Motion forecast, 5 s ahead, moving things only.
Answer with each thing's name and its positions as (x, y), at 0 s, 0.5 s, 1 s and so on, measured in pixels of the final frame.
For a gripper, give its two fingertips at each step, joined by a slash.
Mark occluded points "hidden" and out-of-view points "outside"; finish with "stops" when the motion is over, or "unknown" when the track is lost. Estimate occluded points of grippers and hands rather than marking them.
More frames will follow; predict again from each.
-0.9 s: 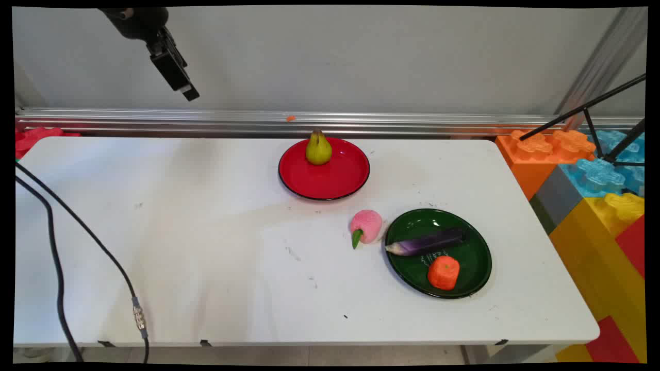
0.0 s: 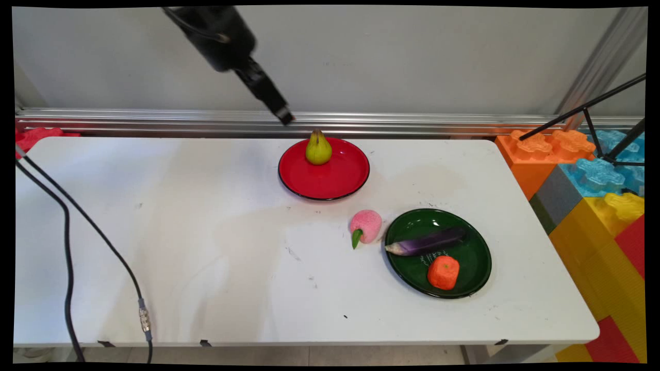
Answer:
purple eggplant: (427, 243) (427, 243) (427, 243) (427, 243) (427, 243) (427, 243) (427, 243) (430, 236) (438, 222) (435, 217) (393, 226)
black robot gripper: (288, 124)/(290, 117) (350, 149)/(352, 142) (395, 178)/(396, 170) (420, 212)/(421, 201) (428, 234)/(428, 223) (432, 245)/(431, 234) (436, 250)/(433, 238) (436, 243)/(434, 233) (442, 228)/(439, 218) (437, 224)/(437, 213) (388, 232)/(394, 221)

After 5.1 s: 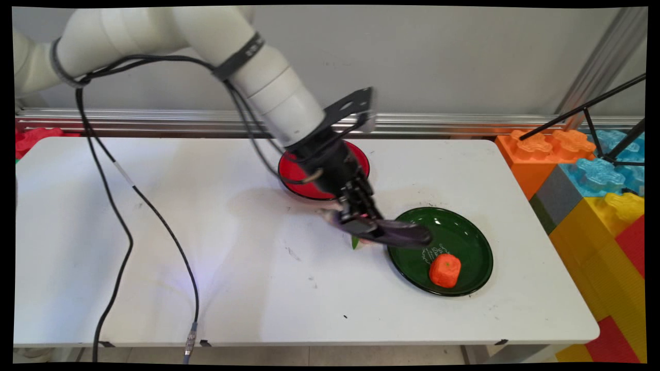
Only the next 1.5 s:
purple eggplant: (379, 230) (342, 249) (327, 258) (323, 260)
black robot gripper: (371, 235)/(379, 224) (335, 253)/(344, 242) (319, 262)/(329, 251) (317, 264)/(326, 253)

